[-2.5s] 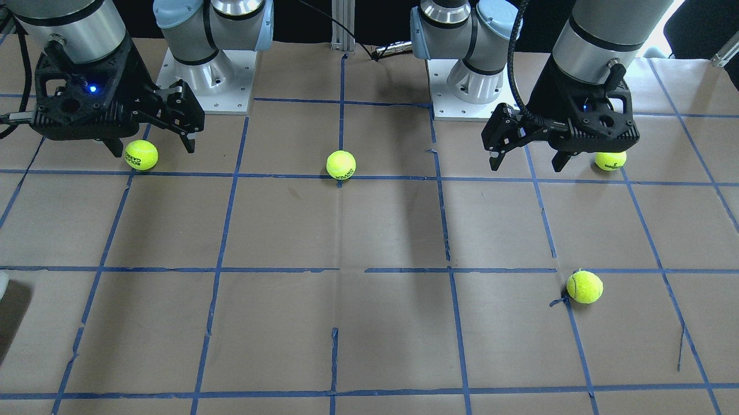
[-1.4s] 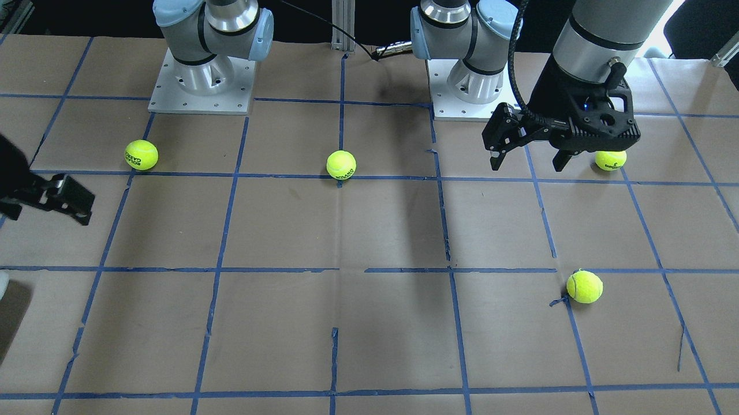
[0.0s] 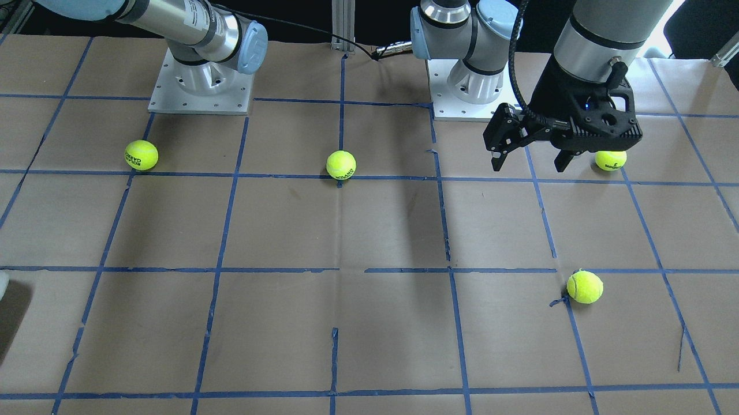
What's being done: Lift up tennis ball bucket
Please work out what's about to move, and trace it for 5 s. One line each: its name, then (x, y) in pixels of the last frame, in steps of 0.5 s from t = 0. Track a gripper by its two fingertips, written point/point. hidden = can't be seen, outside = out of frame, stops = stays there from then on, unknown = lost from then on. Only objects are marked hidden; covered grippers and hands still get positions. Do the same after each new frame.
clear tennis ball can with white and navy label: (0, 286) (0, 286) (1, 286) (42, 280) (83, 275) (158, 279) (250, 286) (314, 280) (354, 273) (373, 273) (374, 279)
robot's right gripper: outside outside outside outside (44, 324)/outside (201, 303)/(164, 330) (298, 286)/(275, 317) (366, 270)/(361, 299) (406, 255)/(411, 281) (408, 246)/(413, 279) (361, 252)/(356, 293)

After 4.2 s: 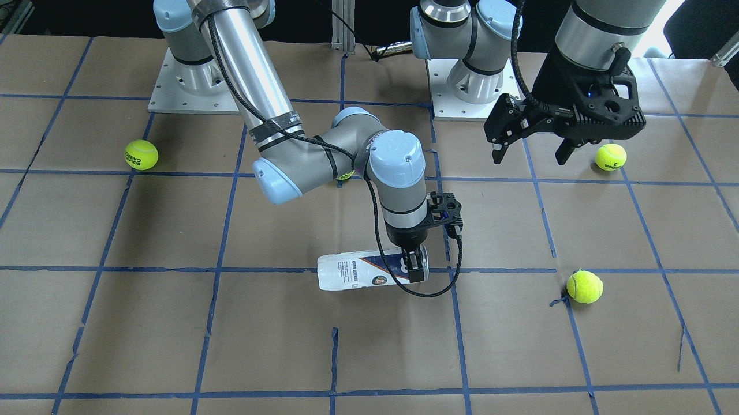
clear tennis ball can with white and navy label: (372, 270) (373, 276) (374, 282) (374, 288) stops
robot's left gripper: (556, 161)/(498, 160) (556, 160)/(498, 159) (554, 163)/(497, 161) (550, 168)/(493, 166) (543, 169)/(487, 167) (537, 168)/(483, 165) (545, 174)/(490, 169) (523, 207)/(475, 198) (481, 251)/(442, 241) (454, 271)/(421, 263) (437, 293)/(408, 285)
robot's right gripper: (410, 251)/(416, 277) (398, 248)/(402, 285) (312, 249)/(295, 293) (220, 209)/(180, 249) (201, 170)/(146, 193) (199, 142)/(143, 145) (193, 131)/(137, 127) (191, 137)/(134, 132) (189, 144)/(132, 139) stops

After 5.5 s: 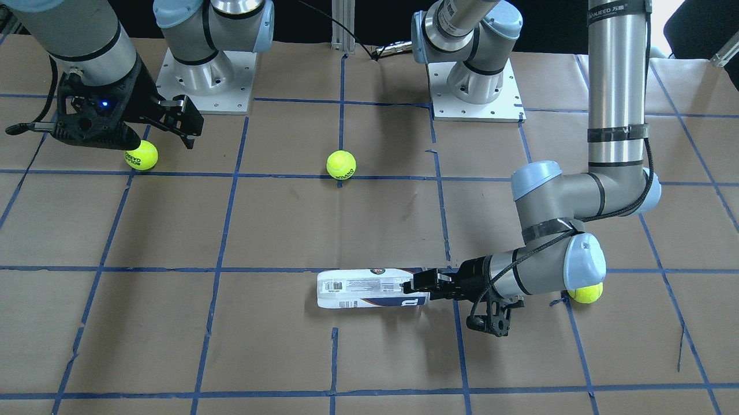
clear tennis ball can with white and navy label: (374, 289) (371, 270) (368, 250) (379, 260) (394, 278) (409, 297) (412, 303) (414, 307) stops
robot's left gripper: (425, 293)/(404, 288) (405, 281)/(402, 280) (390, 237)/(388, 237) (387, 241)/(384, 241) (400, 279)/(397, 279) (390, 286)/(387, 286) (385, 293)/(382, 293) (389, 297)/(386, 296) (407, 288)/(384, 282) (487, 235)/(427, 226) (522, 179)/(465, 175)

